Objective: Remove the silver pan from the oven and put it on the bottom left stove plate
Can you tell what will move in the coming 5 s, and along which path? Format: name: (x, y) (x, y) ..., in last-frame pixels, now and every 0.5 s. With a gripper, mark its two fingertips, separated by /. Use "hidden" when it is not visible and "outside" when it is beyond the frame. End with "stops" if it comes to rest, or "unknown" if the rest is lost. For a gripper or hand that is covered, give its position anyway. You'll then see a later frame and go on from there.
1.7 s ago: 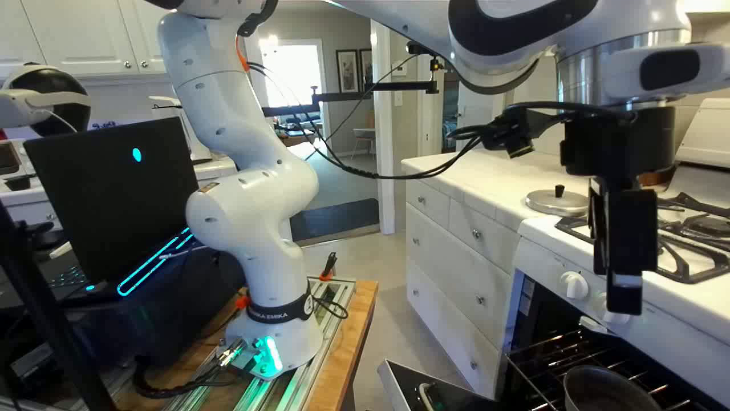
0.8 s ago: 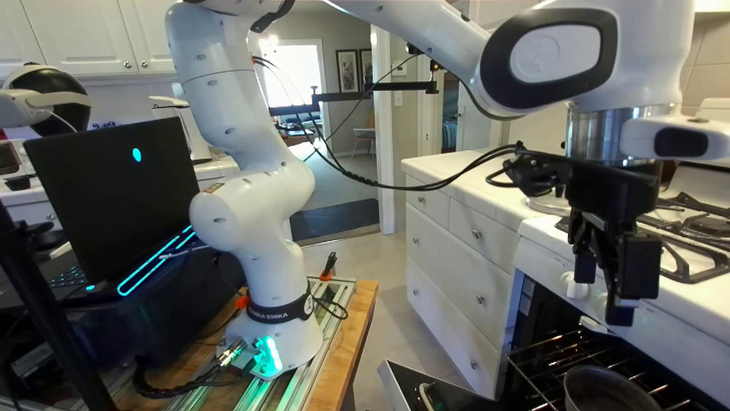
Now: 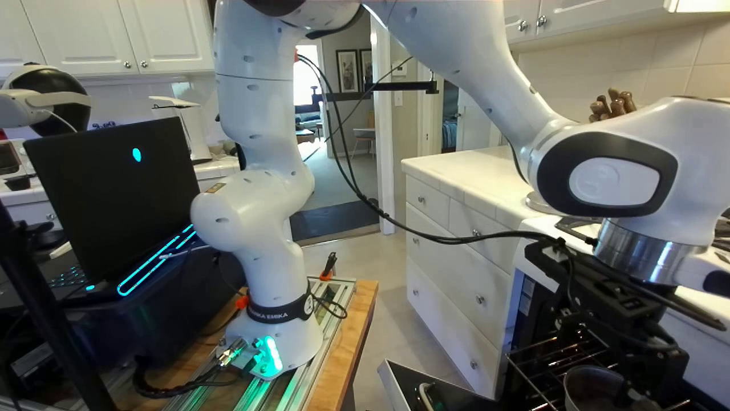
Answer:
gripper: (618, 404)/(563, 350) (624, 409)/(567, 354) (608, 406)/(566, 352) outside/(585, 361) outside/(596, 382) outside/(597, 394) outside/(606, 402) outside/(607, 404) outside outside outside

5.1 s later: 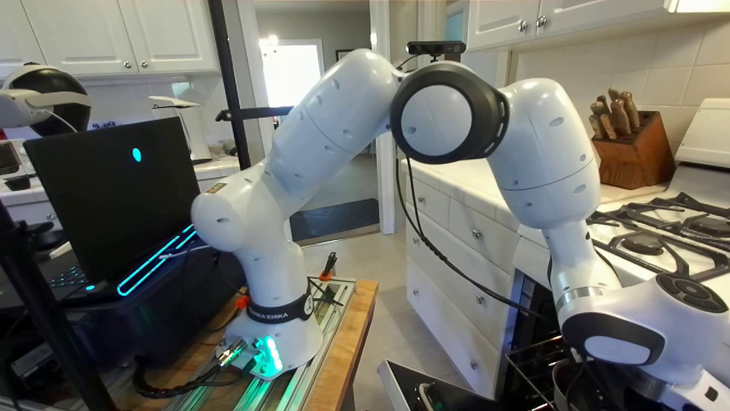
silver pan with black handle: (600, 394) (601, 400) (594, 398) (588, 396) (579, 370) (569, 345) (561, 319) (555, 289) (549, 260) (556, 235) (580, 219)
gripper: outside outside outside outside outside (558, 379)/(555, 375) (578, 333)/(575, 329) (575, 304)/(572, 300) (572, 270)/(568, 267) (583, 244)/(579, 242) (615, 224)/(611, 221)

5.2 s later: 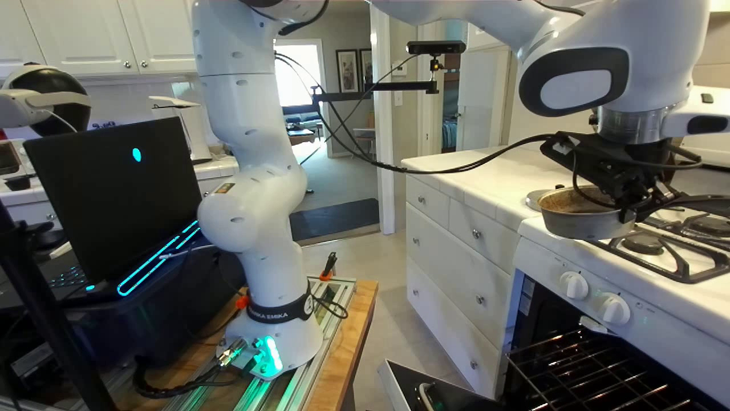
silver pan with black handle: (592, 213) (607, 215) (621, 216) (632, 217) (636, 219) (640, 220) stops
gripper: (627, 221)/(623, 219) (650, 221)/(646, 219) (667, 226)/(664, 223) (669, 231)/(665, 228) (674, 232)/(671, 229) (676, 233)/(673, 230) (683, 235)/(667, 221) (692, 230)/(659, 200) (665, 225)/(634, 195) (637, 228)/(605, 201) (613, 226)/(580, 204)

